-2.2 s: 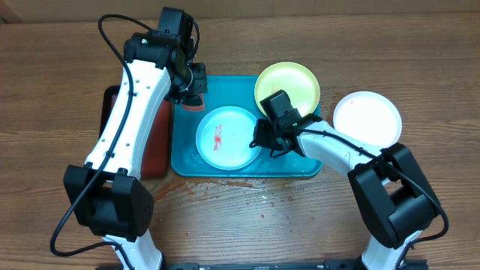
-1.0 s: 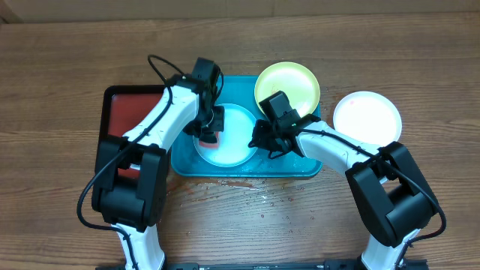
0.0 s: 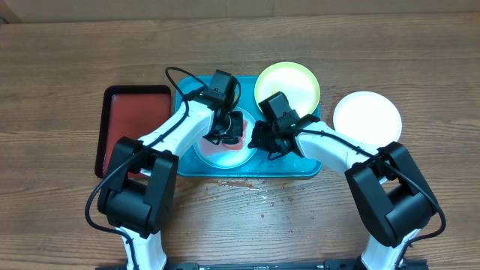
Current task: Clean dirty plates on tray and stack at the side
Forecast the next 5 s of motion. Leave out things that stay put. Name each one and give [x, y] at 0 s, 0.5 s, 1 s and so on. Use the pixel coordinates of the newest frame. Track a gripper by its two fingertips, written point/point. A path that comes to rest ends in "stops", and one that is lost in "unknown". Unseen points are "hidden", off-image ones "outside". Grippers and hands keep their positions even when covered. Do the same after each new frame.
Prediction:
pink and green sponge: [233, 140] [206, 150] [232, 140] [211, 141] [222, 148] [224, 141] [217, 150] [216, 151] [219, 126] [201, 111] [194, 107]
robot's left gripper: [229, 133]/[230, 133] [202, 142]/[202, 142] [232, 130]/[233, 130] [204, 134]/[204, 134] [226, 142]/[226, 142] [231, 125]/[231, 125] [206, 148]/[207, 148] [212, 139]/[212, 139] [227, 119]/[227, 119] [196, 99]/[196, 99] [194, 97]/[195, 97]

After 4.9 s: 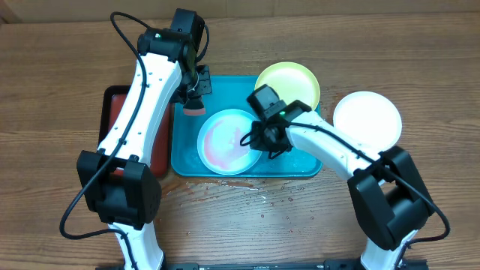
light blue plate: [230, 142] [247, 123] [256, 107] [257, 103] [261, 109] [264, 114] [311, 95] [349, 114] [367, 121] stops
robot's right gripper: [265, 144]/[265, 144] [285, 126]/[285, 126] [289, 110]/[289, 110] [284, 100]/[284, 100] [283, 101]/[283, 101] [294, 115]/[294, 115] [365, 102]/[365, 102] [408, 135]/[408, 135] [396, 135]/[402, 142] [331, 102]/[340, 107] [310, 114]/[314, 117]

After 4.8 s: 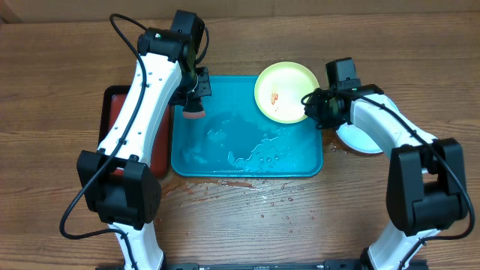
yellow plate: [287, 92] [274, 106] [261, 120] [254, 123] [249, 120] [245, 123] [242, 125] [242, 125] [239, 127] stops
pink and green sponge: [193, 110] [193, 110] [193, 110] [193, 110] [195, 111] [212, 118] [223, 128] [236, 133] [231, 135] [224, 133] [222, 128]
robot's left gripper: [194, 100]/[194, 100] [194, 100]/[194, 100] [194, 100]/[194, 100] [194, 100]/[194, 100] [194, 99]/[194, 99] [215, 105]/[215, 105] [226, 124]/[226, 124] [239, 125]/[239, 125] [231, 127]/[232, 127] [219, 129]/[219, 128] [222, 117]/[222, 117]
robot's right gripper: [310, 111]/[317, 116] [301, 123]/[302, 123] [278, 139]/[291, 142] [274, 117]/[294, 116] [284, 120]/[284, 120] [277, 132]/[278, 132] [276, 133]/[276, 133] [276, 133]/[276, 133] [272, 134]/[272, 134] stops

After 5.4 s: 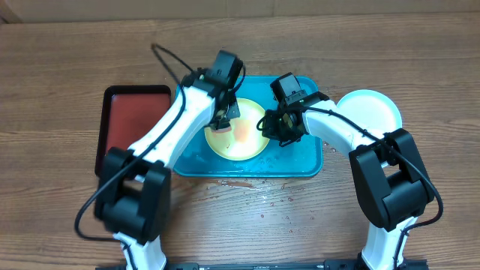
yellow plate: [237, 129] [238, 129] [238, 129] [238, 130] [238, 130] [238, 130] [238, 130] [237, 131] [243, 130] [259, 126] [283, 105]
pink and green sponge: [221, 124] [223, 143] [233, 140] [231, 140] [231, 136] [233, 132] [236, 136] [228, 131] [211, 126] [203, 110] [201, 107]
robot's left gripper: [220, 116]/[220, 116] [222, 133]/[222, 133] [231, 132]/[231, 132] [232, 133]/[232, 133] [230, 135]/[231, 135] [224, 120]/[225, 120] [239, 129]/[239, 129] [228, 131]/[228, 131] [200, 94]/[200, 94] stops
robot's right gripper: [272, 135]/[272, 135] [272, 135]/[272, 135] [272, 135]/[272, 135] [272, 135]/[272, 135] [272, 135]/[272, 135] [272, 135]/[272, 135] [272, 135]/[272, 135] [272, 136]/[272, 136] [272, 136]/[272, 136] [288, 136]/[288, 136] [320, 108]/[320, 108]

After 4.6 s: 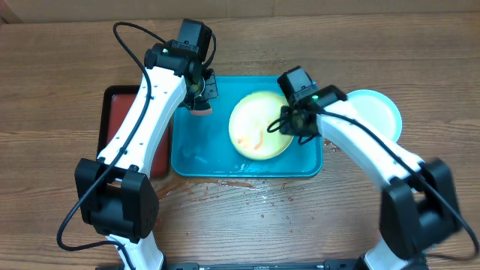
yellow plate: [262, 125] [284, 103] [289, 95] [293, 91] [293, 91] [291, 92] [265, 119] [299, 120] [333, 121] [367, 121] [368, 121]
pink and green sponge: [201, 107] [201, 107] [201, 107] [201, 107] [201, 107] [201, 107] [201, 107] [201, 108] [200, 108] [199, 109] [171, 119]
robot's left gripper: [200, 97]/[200, 97] [200, 96]/[201, 96] [200, 96]/[200, 96] [200, 96]/[200, 96] [200, 96]/[200, 96] [200, 96]/[200, 96] [200, 96]/[200, 96] [200, 96]/[200, 96] [200, 97]/[200, 97] [199, 98]/[200, 98] [167, 110]/[168, 110]
robot's right gripper: [298, 126]/[298, 126] [320, 106]/[320, 106] [314, 99]/[314, 99] [318, 95]/[319, 95] [319, 95]/[319, 95] [314, 99]/[314, 99] [303, 117]/[303, 117] [388, 114]/[388, 114] [398, 136]/[398, 136] [390, 132]/[401, 143] [358, 115]/[372, 124]

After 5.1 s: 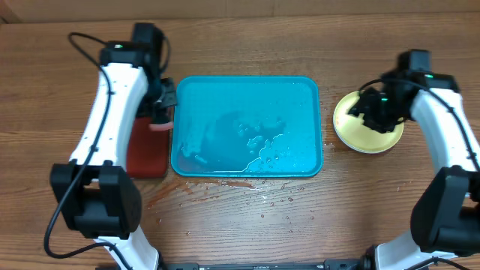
pink and green sponge: [161, 121] [147, 129] [136, 135] stops
robot's left gripper: [157, 112]/[157, 112] [130, 111]/[130, 111] [134, 130]/[135, 130] [112, 124]/[148, 121] [83, 84]/[129, 81] [97, 88]/[141, 81] [101, 85]/[145, 77] stops
robot's right gripper: [344, 112]/[359, 121] [296, 114]/[314, 117] [294, 118]/[313, 120] [293, 118]/[314, 120] [290, 113]/[324, 116] [321, 80]/[365, 83] [353, 124]/[404, 125] [366, 117]/[419, 119] [350, 117]/[396, 110] [337, 152]/[377, 143] [332, 157]/[370, 149]

